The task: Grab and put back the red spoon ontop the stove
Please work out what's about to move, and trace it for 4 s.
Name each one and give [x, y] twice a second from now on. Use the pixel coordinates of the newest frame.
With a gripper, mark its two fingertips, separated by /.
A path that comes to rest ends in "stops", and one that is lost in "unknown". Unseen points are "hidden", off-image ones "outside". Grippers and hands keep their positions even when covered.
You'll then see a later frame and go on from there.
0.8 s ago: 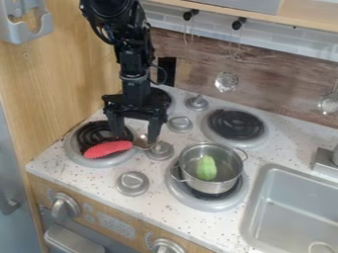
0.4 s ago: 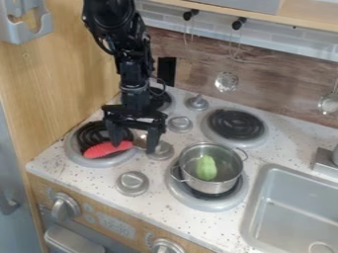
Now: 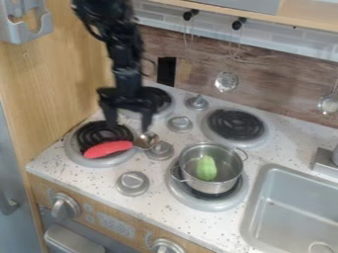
red-handled spoon: [121, 146] [121, 146] [121, 146] [119, 143] [117, 142] [105, 126] [94, 123] [92, 132] [92, 134]
black robot gripper: [111, 128]/[145, 132] [103, 134]/[135, 141] [98, 142]/[128, 152] [96, 143]/[121, 155] [102, 147]/[118, 156] [92, 133]/[107, 139] [83, 131]/[98, 134] [78, 140]/[99, 146] [78, 125]/[110, 130]

